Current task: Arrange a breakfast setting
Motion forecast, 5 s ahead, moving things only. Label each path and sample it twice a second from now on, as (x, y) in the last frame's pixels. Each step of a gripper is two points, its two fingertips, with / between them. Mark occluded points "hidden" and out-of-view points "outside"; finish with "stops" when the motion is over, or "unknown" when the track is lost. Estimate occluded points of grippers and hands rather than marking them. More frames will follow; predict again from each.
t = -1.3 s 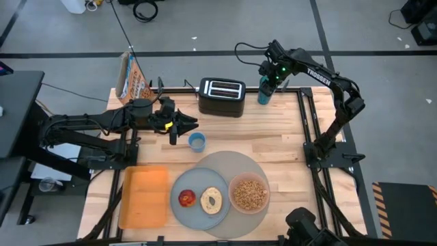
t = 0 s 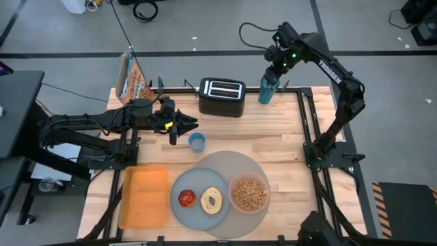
metal spoon: (268, 88) (266, 108) (264, 127) (265, 151) (270, 177) (269, 192) (262, 186) (259, 180) stops
robot's left gripper: (198, 120)/(199, 125) (198, 120)/(199, 125) (198, 113)/(199, 117) (193, 115)/(193, 120) (188, 131)/(185, 137) (185, 139)/(181, 145) (185, 139)/(181, 145) (185, 139)/(181, 145) (186, 138)/(182, 143) (170, 115)/(168, 121) (166, 110)/(165, 113)
robot's right gripper: (267, 78)/(268, 77) (266, 76)/(267, 75) (259, 103)/(260, 103) (275, 148)/(275, 147) (273, 174)/(274, 174) (267, 176)/(268, 176) (262, 170)/(263, 171) (260, 167)/(263, 169) (252, 155)/(255, 157) (257, 121)/(257, 121) (273, 102)/(273, 101)

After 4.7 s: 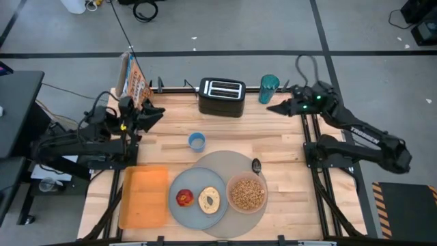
robot's left gripper: (167, 111)/(165, 115) (165, 108)/(165, 111) (172, 114)/(173, 117) (171, 116)/(174, 119) (167, 115)/(171, 117) (172, 117)/(175, 121) (174, 123)/(177, 128) (175, 123)/(178, 128) (166, 117)/(169, 122) stops
robot's right gripper: (265, 109)/(265, 109) (275, 104)/(275, 104) (301, 102)/(301, 102) (288, 105)/(288, 105) (284, 108)/(283, 108) (281, 112)/(281, 112) (277, 117)/(277, 117) stops

